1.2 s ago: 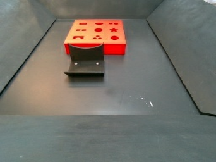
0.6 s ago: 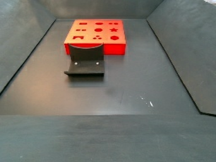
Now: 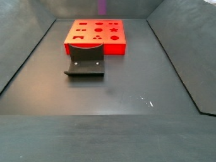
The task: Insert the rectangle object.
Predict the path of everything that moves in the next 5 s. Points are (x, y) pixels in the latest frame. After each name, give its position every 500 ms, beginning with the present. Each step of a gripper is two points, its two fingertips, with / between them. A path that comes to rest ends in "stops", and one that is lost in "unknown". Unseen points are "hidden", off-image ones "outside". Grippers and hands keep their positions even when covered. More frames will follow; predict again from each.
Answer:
purple rectangular peg: (102, 3) (93, 6) (85, 9) (80, 10) (79, 9) (80, 10) (81, 11) (82, 11) (82, 12) (82, 13) (83, 18)
robot gripper: outside outside (78, 4)/(88, 4) (75, 5)/(85, 6) (75, 3)/(84, 4) (75, 4)/(84, 4) (75, 5)/(85, 5) (76, 6)/(85, 6) (76, 7)/(85, 6) (76, 9)/(86, 8) (77, 15)/(86, 15)

